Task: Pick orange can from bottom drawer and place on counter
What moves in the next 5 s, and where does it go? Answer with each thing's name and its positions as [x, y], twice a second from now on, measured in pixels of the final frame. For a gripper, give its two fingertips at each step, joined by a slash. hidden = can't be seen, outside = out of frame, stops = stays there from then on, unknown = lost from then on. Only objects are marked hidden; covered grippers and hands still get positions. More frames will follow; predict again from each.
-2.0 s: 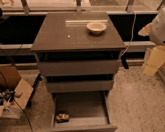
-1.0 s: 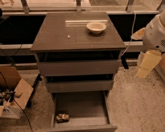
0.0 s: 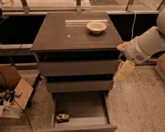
robot gripper with yellow fingers: [117, 47]/[115, 80] [118, 49]/[116, 82] [114, 60]/[111, 91] [109, 71]/[106, 100] [105, 81]/[102, 107] [104, 87]/[101, 110] [104, 88]/[101, 111] [101, 91]/[97, 112] [98, 94]/[93, 112] [95, 96]/[89, 112] [93, 97]/[87, 112]

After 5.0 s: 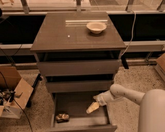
robot gripper with yellow fingers: [93, 97]/[87, 112] [86, 100]/[82, 116] [82, 102]/[78, 118] [78, 103]/[75, 119] [76, 104]/[72, 122] [73, 104]/[68, 122] [68, 104]/[64, 122] [66, 105]/[62, 123] [65, 106]/[60, 123] [63, 111]/[60, 121] [64, 112]/[61, 120]

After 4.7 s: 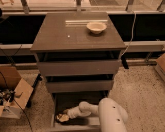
orange can: [62, 118] [64, 117] [66, 116] [70, 114] [76, 111] [78, 100] [77, 81] [74, 65] [74, 61] [73, 57] [71, 49]
robot gripper with yellow fingers: [63, 113]/[60, 120] [64, 112]/[62, 120] [66, 112]/[64, 119] [70, 110]/[68, 118] [76, 106]/[77, 115] [78, 94]/[79, 105] [77, 75]/[77, 87] [74, 59]/[75, 71] [73, 55]/[74, 67] [72, 51]/[73, 63] [70, 44]/[70, 55]

